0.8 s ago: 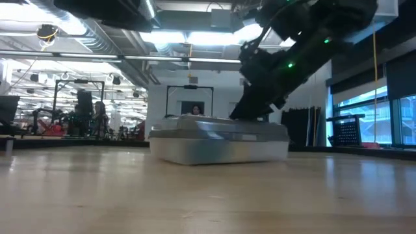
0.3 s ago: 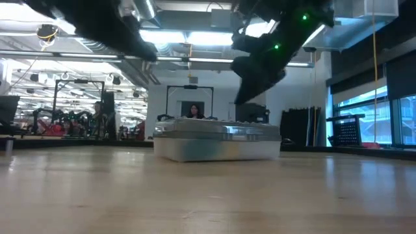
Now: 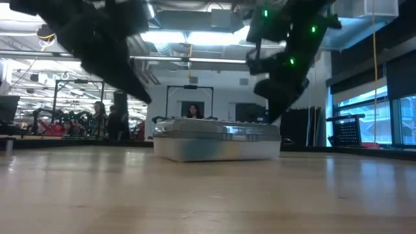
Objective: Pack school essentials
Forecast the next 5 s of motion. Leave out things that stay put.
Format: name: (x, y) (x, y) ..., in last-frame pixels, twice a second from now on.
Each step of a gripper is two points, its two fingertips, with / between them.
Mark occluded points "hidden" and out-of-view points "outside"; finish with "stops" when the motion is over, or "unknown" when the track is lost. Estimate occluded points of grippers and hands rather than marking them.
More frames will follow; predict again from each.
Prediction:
robot's left gripper: (151, 98)/(150, 96) (154, 130)/(155, 131) (156, 132)/(157, 134) (153, 134)/(154, 136) (142, 73)/(142, 72) (95, 27)/(95, 27) outside (74, 3)/(74, 3) (79, 22)/(79, 22) (80, 30)/(80, 30) (80, 30)/(80, 30)
robot's right gripper: (268, 121)/(272, 118) (272, 140)/(274, 138) (278, 142)/(278, 141) (277, 141)/(277, 141) (274, 111)/(273, 111) (277, 40)/(277, 41) (303, 8)/(303, 8) (321, 20)/(321, 20) (336, 37)/(336, 37) (345, 36)/(344, 36) (357, 45)/(353, 47)

